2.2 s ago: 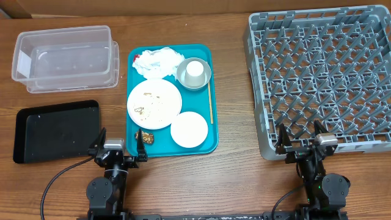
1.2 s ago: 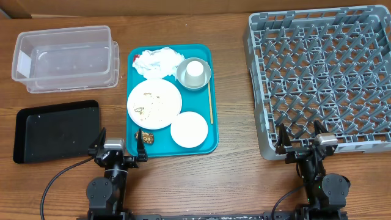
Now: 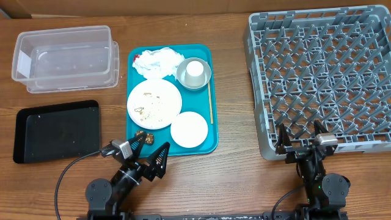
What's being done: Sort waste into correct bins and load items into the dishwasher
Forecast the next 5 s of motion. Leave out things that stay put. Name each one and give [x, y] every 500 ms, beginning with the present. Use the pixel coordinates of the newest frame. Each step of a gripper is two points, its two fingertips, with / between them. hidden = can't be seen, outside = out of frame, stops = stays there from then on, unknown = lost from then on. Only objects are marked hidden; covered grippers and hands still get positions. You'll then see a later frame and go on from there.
robot's left gripper: [145, 133]/[166, 143] [154, 133]/[170, 150] [152, 124]/[174, 131] [167, 139]/[195, 144] [177, 134]/[206, 142] [185, 129]/[213, 140] [190, 130]/[210, 139] [198, 134]/[213, 142] [194, 133]/[208, 140] [198, 114]/[215, 120] [130, 120]/[163, 116]

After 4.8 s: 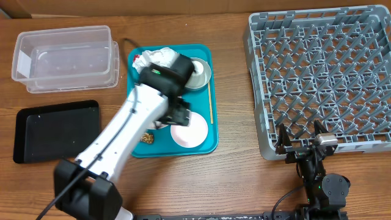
brown food scrap: [144, 137] [144, 137] [144, 137] [145, 137] [145, 138] [145, 137] [145, 135] [144, 133] [117, 134] [89, 136] [74, 133]
robot's left gripper: [149, 119]/[180, 121] [127, 140]/[157, 135] [130, 140]/[159, 136] [132, 143]/[158, 139] [136, 141]/[159, 138] [139, 143]/[157, 142] [141, 144]/[156, 142] [137, 135]/[151, 132] [84, 119]/[97, 111] [57, 138]/[77, 117] [105, 115]/[120, 104]

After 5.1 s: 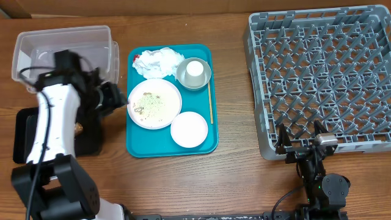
large white plate: [154, 104] [154, 104] [154, 104] [154, 104] [154, 104] [152, 105] [151, 102] [148, 102] [134, 93] [102, 97] [70, 111]
rice leftovers: [152, 106] [152, 106] [152, 106] [152, 106] [152, 107] [151, 107] [149, 105] [145, 104] [130, 95] [99, 99] [66, 113]
robot's left gripper: [114, 109]/[129, 101] [164, 88]/[175, 87] [170, 92]/[183, 90] [175, 102]/[186, 101] [179, 104]/[182, 104] [178, 100]/[178, 100] [175, 97]/[175, 97] [175, 99]/[175, 99] [166, 93]/[166, 93] [125, 82]/[125, 82] [90, 90]/[90, 90]

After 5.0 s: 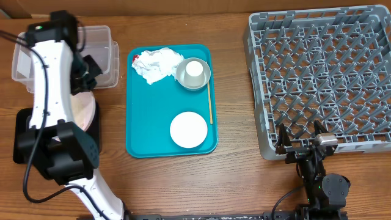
large white plate: [70, 111] [63, 115] [63, 115] [65, 111] [63, 107] [60, 103] [56, 104] [56, 103] [58, 100] [63, 94] [62, 94]
rice leftovers: [67, 113] [57, 119] [56, 125] [60, 128] [60, 131] [61, 134] stops
robot's left gripper: [91, 90]/[91, 90] [76, 92]/[76, 92] [68, 90]/[68, 90] [68, 86]/[68, 86] [52, 89]/[52, 89] [51, 84]/[51, 84] [45, 85]/[45, 84] [45, 85]/[45, 85] [46, 83]/[46, 83] [52, 77]/[52, 77] [51, 78]/[51, 78]

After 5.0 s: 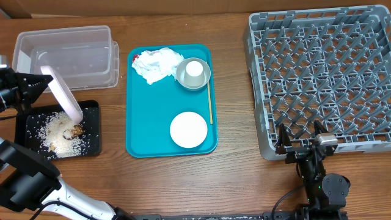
large white plate: [62, 94] [63, 99] [100, 93] [136, 95] [143, 97] [147, 100] [150, 104] [152, 105] [154, 106] stops
robot's left gripper: [51, 78]/[51, 78] [54, 82]/[54, 82] [105, 77]/[105, 77] [163, 87]/[163, 87] [170, 89]/[170, 89] [178, 95]/[178, 95] [175, 100]/[176, 100] [166, 104]/[182, 103] [149, 79]/[182, 75] [142, 75]/[175, 69] [146, 35]/[179, 28]

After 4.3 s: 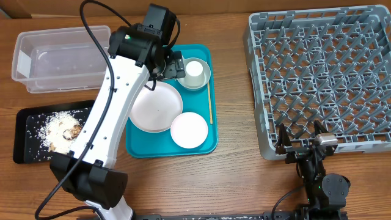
crumpled white napkin: hidden hidden hidden [162, 62] [162, 62] [162, 62] [162, 62] [164, 62] [164, 58] [164, 53] [139, 54]
robot's left gripper: [141, 76]/[175, 70] [152, 53]/[185, 47] [137, 42]/[167, 34] [149, 56]/[173, 50] [157, 63]/[175, 59] [156, 63]/[176, 59] [158, 63]/[176, 59] [163, 63]/[171, 61] [166, 68]/[166, 68] [163, 54]/[163, 54] [110, 25]/[110, 25]

